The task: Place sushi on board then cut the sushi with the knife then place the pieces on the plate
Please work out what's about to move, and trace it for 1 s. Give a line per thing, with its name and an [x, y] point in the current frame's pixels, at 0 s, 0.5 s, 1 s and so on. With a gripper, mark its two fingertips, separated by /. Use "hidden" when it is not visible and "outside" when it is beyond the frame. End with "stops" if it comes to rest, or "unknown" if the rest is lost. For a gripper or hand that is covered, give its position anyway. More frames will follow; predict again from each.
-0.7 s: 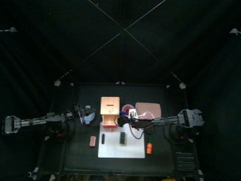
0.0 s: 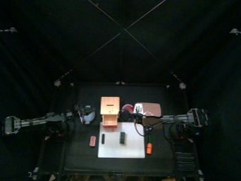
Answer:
red plastic knife: hidden [132, 117] [123, 126]
robot's left gripper: [95, 110]/[95, 110] [95, 111]/[95, 111] [99, 119]/[99, 124]
robot's right gripper: [134, 112]/[134, 110] [140, 118]/[141, 116] [137, 127]/[137, 126]

